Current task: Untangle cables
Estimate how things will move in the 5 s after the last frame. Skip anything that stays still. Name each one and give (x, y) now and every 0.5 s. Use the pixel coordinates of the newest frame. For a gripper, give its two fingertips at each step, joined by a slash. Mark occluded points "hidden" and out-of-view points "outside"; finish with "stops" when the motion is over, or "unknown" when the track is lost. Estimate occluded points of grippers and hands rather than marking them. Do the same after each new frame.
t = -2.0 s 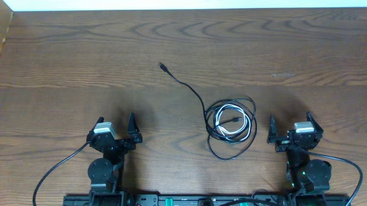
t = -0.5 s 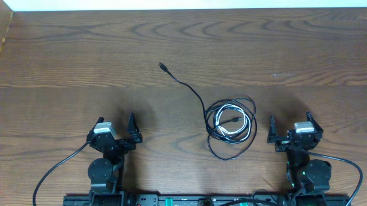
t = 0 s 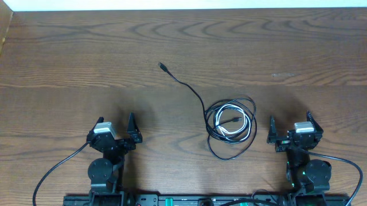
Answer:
white cable: (232, 121) (232, 121) (232, 121) (232, 121) (232, 121) (232, 121) (231, 119) (226, 106) (222, 93) (221, 88) (221, 88)
black cable 1: (221, 114) (221, 114) (221, 114) (221, 114) (221, 114) (221, 114) (220, 112) (215, 100) (210, 89) (208, 85) (208, 85)
black cable 2: (231, 124) (231, 124) (231, 124) (231, 124) (231, 124) (231, 124) (231, 121) (229, 107) (228, 93) (227, 88) (228, 88)
robot's left gripper: (103, 119)/(132, 115) (106, 119)/(133, 116) (106, 123)/(134, 118) (111, 127)/(139, 121) (119, 120)/(147, 115) (138, 121)/(165, 122) (139, 121)/(166, 120) (145, 104)/(172, 104) (186, 113)/(210, 120) (204, 107)/(226, 108) (212, 115)/(225, 116)
robot's right gripper: (272, 116)/(305, 113) (274, 115)/(308, 113) (277, 118)/(310, 118) (265, 114)/(295, 110) (257, 117)/(285, 115) (244, 111)/(268, 107) (245, 109)/(260, 107) (248, 76)/(248, 76) (257, 69)/(257, 69) (256, 76)/(256, 76) (256, 76)/(256, 76)

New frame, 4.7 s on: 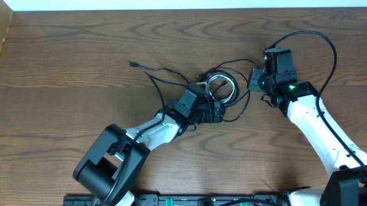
robot's left gripper: (204, 111)/(225, 111) (215, 116)/(229, 117) (216, 109)/(218, 109) (179, 98)/(180, 98) (129, 88)/(130, 87) (168, 102)/(190, 99) (195, 101)/(195, 101) (207, 94)/(207, 94) (208, 96)/(209, 95) (211, 98)/(211, 97) (208, 104)/(211, 103)
robot's right gripper: (256, 76)/(256, 76) (256, 76)/(256, 76) (256, 79)/(256, 79) (262, 83)/(262, 83) (265, 76)/(265, 76) (265, 80)/(265, 80) stops

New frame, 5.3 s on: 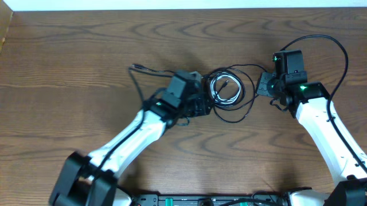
white cable: (225, 89) (225, 89) (228, 89) (223, 90) (212, 91) (231, 110) (256, 117) (251, 111) (245, 105) stops
black cable 1: (212, 86) (212, 86) (214, 86) (211, 86) (209, 82) (244, 90) (259, 90) (251, 85) (237, 80) (232, 78) (232, 78)
black cable 2: (233, 90) (233, 90) (235, 92) (224, 90) (206, 88) (195, 91) (197, 93) (192, 90) (195, 89) (205, 89) (205, 89)
robot's left gripper: (205, 105)/(214, 104) (214, 111)/(225, 112) (223, 113)/(224, 113) (191, 106)/(192, 106) (97, 79)/(98, 79) (47, 77)/(48, 77) (52, 62)/(53, 61) (65, 66)/(66, 65) (86, 71)/(90, 67) (128, 74)/(146, 68) (169, 89)/(187, 88)
robot's right gripper: (265, 83)/(265, 83) (265, 83)/(265, 83) (265, 83)/(265, 83) (266, 84)/(266, 84) (291, 84)/(291, 84) (338, 102)/(338, 102) (336, 95)/(336, 95) (292, 47)/(292, 47) (232, 53)/(236, 49) (251, 69)/(272, 70) (253, 84)/(269, 84)

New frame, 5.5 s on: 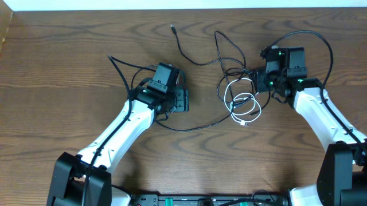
white cable: (243, 104) (243, 102) (239, 96) (244, 95) (248, 94) (249, 94) (249, 94) (249, 94) (249, 94) (244, 94) (220, 91)
black cable 1: (232, 78) (232, 78) (236, 77) (242, 75) (248, 74) (249, 73) (249, 73) (249, 73) (249, 73) (247, 74) (234, 80)
black cable 2: (205, 89) (205, 89) (205, 84) (211, 82) (216, 80) stops
robot's left gripper: (169, 102)/(187, 102) (168, 104)/(186, 104) (168, 104)/(186, 103) (171, 95)/(191, 95) (198, 71)/(216, 68) (228, 83)/(240, 74) (245, 95)/(257, 87) (254, 94)/(267, 91) (256, 90)/(269, 88) (264, 92)/(265, 92) (223, 87)/(224, 87)
robot's right gripper: (251, 75)/(261, 74) (248, 78)/(251, 78) (262, 34)/(262, 34) (300, 3)/(300, 3) (304, 18)/(304, 18) (296, 18)/(296, 18) (295, 18)/(295, 18) (295, 18)/(295, 18) (295, 18)/(295, 18) (295, 18)/(295, 18) (303, 18)/(303, 18)

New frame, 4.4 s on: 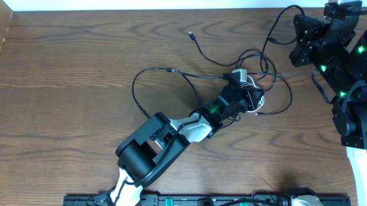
white cable: (249, 94) (225, 92) (162, 76) (135, 63) (123, 61) (125, 68) (127, 76) (132, 82) (158, 85) (182, 82) (166, 89)
black cable 1: (249, 73) (237, 79) (201, 74) (210, 79) (252, 99) stops
black cable 2: (217, 80) (216, 81) (201, 77) (215, 65) (222, 85) (222, 85) (221, 85) (222, 85) stops
robot's left gripper: (263, 91)/(264, 91) (236, 92)/(237, 92) (130, 52)/(131, 52) (58, 47)/(59, 46) (53, 48)/(54, 47) (40, 39)/(41, 38) (121, 52)/(122, 52) (129, 71)/(129, 70) (160, 56)/(160, 56) (192, 62)/(192, 62) (173, 69)/(190, 68)
robot's right gripper: (295, 18)/(295, 18) (300, 18)/(300, 18) (328, 23)/(328, 23) outside outside (350, 65)/(353, 67) (297, 53)/(311, 57) (255, 66)/(266, 64) (227, 74)/(239, 70) (222, 74)/(235, 69) (211, 75)/(227, 67)

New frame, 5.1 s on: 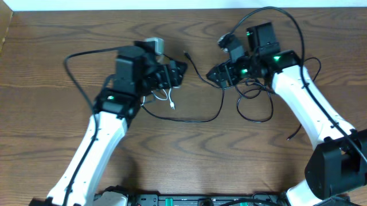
white cable: (162, 90) (139, 92) (158, 99) (162, 100) (162, 100) (162, 100) (161, 100) (160, 100) (173, 87) (215, 41) (334, 39)
robot's left gripper: (164, 65)/(183, 63) (171, 68)/(186, 67) (159, 95)/(178, 92) (136, 81)/(163, 79) (85, 93)/(108, 75) (88, 98)/(111, 79) (88, 98)/(111, 80) stops
robot's right gripper: (206, 76)/(222, 67) (207, 76)/(225, 65) (216, 73)/(236, 64) (202, 74)/(221, 66) (162, 86)/(183, 82) (156, 97)/(172, 95) (141, 98)/(158, 101) (150, 99)/(153, 100) (172, 86)/(172, 86) (226, 36)/(226, 36) (349, 27)/(349, 27)

